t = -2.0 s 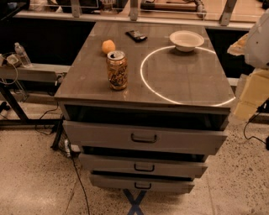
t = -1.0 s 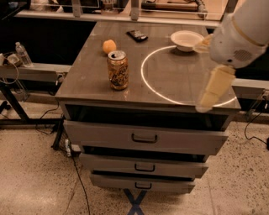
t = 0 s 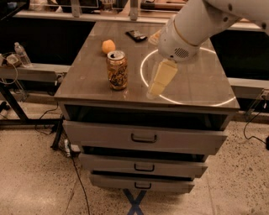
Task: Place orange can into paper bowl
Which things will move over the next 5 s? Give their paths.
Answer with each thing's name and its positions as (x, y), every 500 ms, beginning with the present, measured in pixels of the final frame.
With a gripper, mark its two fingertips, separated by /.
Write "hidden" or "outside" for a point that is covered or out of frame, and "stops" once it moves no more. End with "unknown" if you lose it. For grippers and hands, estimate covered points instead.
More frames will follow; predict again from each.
orange soda can: (117, 71) (117, 71) (117, 71) (117, 71) (117, 71) (121, 66) (124, 61) (141, 45) (142, 42) (150, 33) (165, 20)
robot gripper: (151, 96)/(149, 40) (141, 95)/(147, 43) (131, 92)/(139, 46) (119, 89)/(129, 49) (108, 86)/(119, 52) (111, 75)/(121, 51) (115, 64)/(124, 50) (130, 47)/(140, 32) (132, 44)/(142, 29) (140, 35)/(150, 21) (156, 23)/(164, 9)

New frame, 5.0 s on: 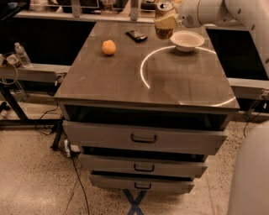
orange soda can: (165, 20) (182, 5) (191, 3) (196, 6) (192, 13) (191, 18) (191, 21) (182, 27) (176, 30) stops
white paper bowl: (187, 41) (187, 41) (187, 41) (187, 41) (187, 41) (187, 41) (187, 41) (183, 36) (180, 33) stops
robot gripper: (156, 23)/(164, 9) (172, 6)/(181, 2) (181, 3)/(190, 0) (185, 6)/(194, 0) (182, 11)/(192, 2) (181, 16)/(191, 7) (181, 20)/(191, 11) (173, 27)/(184, 16) (174, 29)/(186, 17) (176, 26)/(189, 15) (181, 20)/(194, 8)

